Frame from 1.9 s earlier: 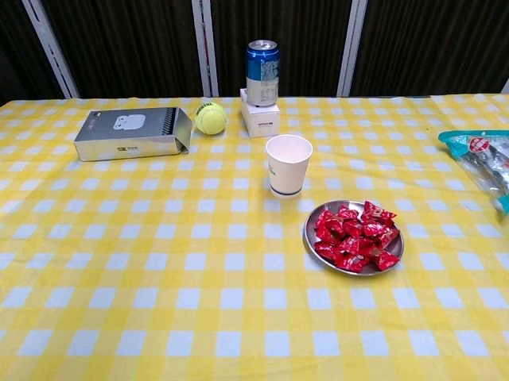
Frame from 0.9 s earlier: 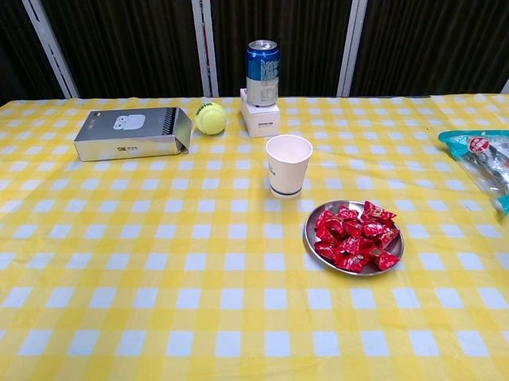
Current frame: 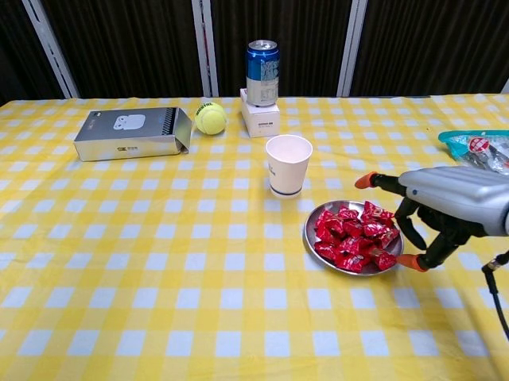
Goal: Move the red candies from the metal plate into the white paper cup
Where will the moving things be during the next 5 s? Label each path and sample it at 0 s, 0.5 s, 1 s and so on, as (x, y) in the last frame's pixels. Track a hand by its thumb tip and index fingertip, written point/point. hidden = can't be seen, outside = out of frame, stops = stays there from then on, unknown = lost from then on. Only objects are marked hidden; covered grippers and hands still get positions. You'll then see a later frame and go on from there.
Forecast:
red wrapped candy: (326, 220) (326, 220) (326, 219) (317, 219) (304, 221) (296, 224) stops
red wrapped candy: (336, 226) (336, 226) (335, 223) (328, 223) (317, 209) (298, 170) (278, 134) (281, 136) (280, 147) hidden hidden
red wrapped candy: (352, 244) (352, 244) (352, 244) (341, 235) (327, 217) (308, 179) (288, 143) (290, 144) (288, 154) hidden hidden
red wrapped candy: (352, 228) (352, 228) (352, 227) (346, 221) (338, 204) (322, 166) (302, 130) (303, 131) (301, 143) hidden hidden
red wrapped candy: (378, 214) (378, 214) (376, 215) (372, 216) (368, 217) stops
red wrapped candy: (372, 229) (372, 229) (371, 230) (364, 232) (359, 233) stops
red wrapped candy: (348, 214) (348, 214) (352, 215) (346, 216) (337, 218) (331, 220) stops
red wrapped candy: (327, 235) (327, 235) (327, 235) (318, 236) (315, 239) stops
red wrapped candy: (351, 262) (351, 262) (349, 263) (340, 251) (336, 244) stops
red wrapped candy: (328, 251) (328, 251) (328, 251) (327, 255) (330, 260) (333, 263) stops
right robot hand: (398, 259)/(356, 186) (373, 258)/(340, 192) (361, 265)/(336, 210) (347, 244)/(333, 215) (332, 216)/(327, 205) (315, 176)/(313, 167) (295, 141)/(294, 132) (297, 141)/(295, 134) (294, 153)/(293, 145) (288, 153)/(280, 129) (287, 153)/(275, 119)

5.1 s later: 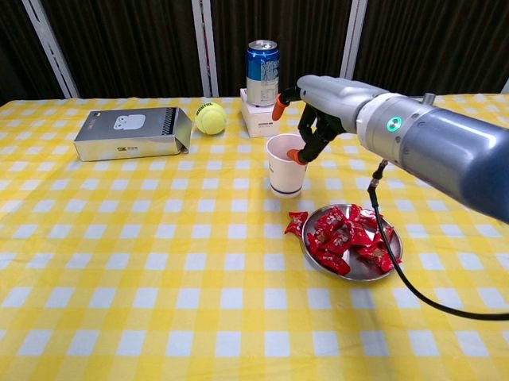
red wrapped candy: (386, 260) (386, 260) (378, 256) (376, 250) (371, 256) (355, 233) (334, 173) (313, 140) (293, 160) stops
red wrapped candy: (367, 217) (367, 217) (367, 217) (376, 226) (380, 239) stops
red wrapped candy: (383, 237) (383, 237) (383, 237) (386, 234) (390, 234) stops
right robot hand: (288, 153)/(275, 119) (356, 235)/(327, 171) (379, 261)/(349, 199) (382, 262)/(359, 220) (372, 267)/(371, 248) (353, 241)/(355, 224) (335, 182)/(337, 166) (315, 144)/(317, 130) (297, 137)/(291, 129) (301, 149)/(289, 123) (357, 234)/(338, 199)

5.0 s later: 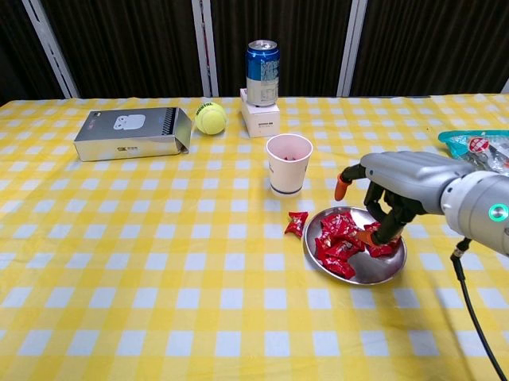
red wrapped candy: (376, 239) (376, 239) (374, 237) (362, 218) (349, 168) (318, 119) (300, 128) (293, 140) (289, 158) stops
red wrapped candy: (337, 222) (337, 222) (343, 217) (343, 214) (349, 214) stops
red wrapped candy: (324, 245) (324, 245) (321, 232) (320, 224) (323, 220) stops
red wrapped candy: (341, 251) (341, 251) (335, 241) (328, 235) stops
red wrapped candy: (339, 268) (339, 268) (333, 258) (333, 253) stops
right robot hand: (357, 234)/(338, 199) (371, 248)/(353, 209) (370, 250)/(363, 224) (358, 232)/(356, 212) (343, 182)/(343, 164) (312, 134)/(314, 115) (295, 142)/(292, 122) (290, 147)/(281, 121) (293, 146)/(283, 115) (309, 181)/(293, 147) (368, 222)/(349, 191)

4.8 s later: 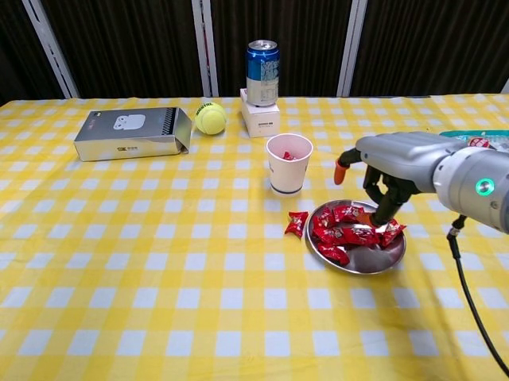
red wrapped candy: (392, 232) (392, 232) (391, 233) (385, 221) (370, 193) (329, 144) (299, 145) (283, 152) stops
right robot hand: (359, 217)/(338, 183) (382, 229)/(365, 201) (391, 241)/(378, 219) (382, 229)/(375, 212) (365, 200)/(363, 187) (327, 152)/(327, 138) (306, 148)/(301, 132) (297, 158)/(285, 134) (298, 197)/(282, 166) (306, 242)/(288, 207) (302, 248)/(285, 212)

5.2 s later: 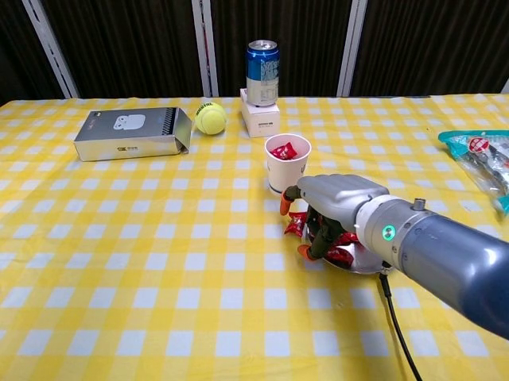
red wrapped candy: (296, 224) (299, 225) (301, 231) (299, 233) (282, 157) (290, 144) (293, 147) (291, 153) stops
right robot hand: (299, 249)/(283, 214) (302, 243)/(295, 220) (301, 241)/(300, 227) (301, 243)/(298, 229) (283, 167)/(281, 152) (294, 151)/(292, 138) (298, 147)/(292, 127) (305, 156)/(292, 121) (341, 196)/(324, 157) (365, 234)/(348, 195) (360, 243)/(344, 205)

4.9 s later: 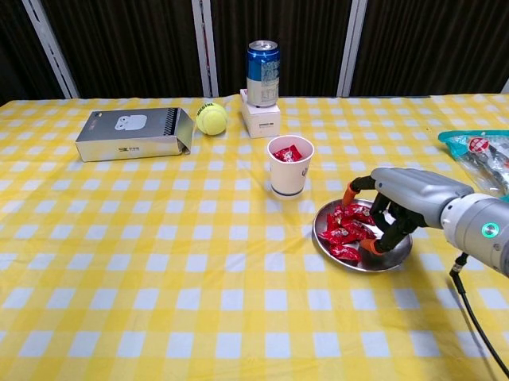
red wrapped candy: (360, 231) (358, 231) (355, 231) (360, 240) (360, 221) (343, 156) (313, 137) (300, 144) (293, 136) (290, 146) (291, 151)
right robot hand: (361, 243)/(345, 205) (353, 244)/(336, 203) (348, 246)/(333, 203) (348, 243)/(352, 228) (348, 222)/(352, 211) (326, 156)/(332, 145) (297, 137)/(302, 126) (287, 144)/(290, 133) (278, 137)/(283, 126) (279, 146)/(273, 107) (270, 131)/(261, 79)

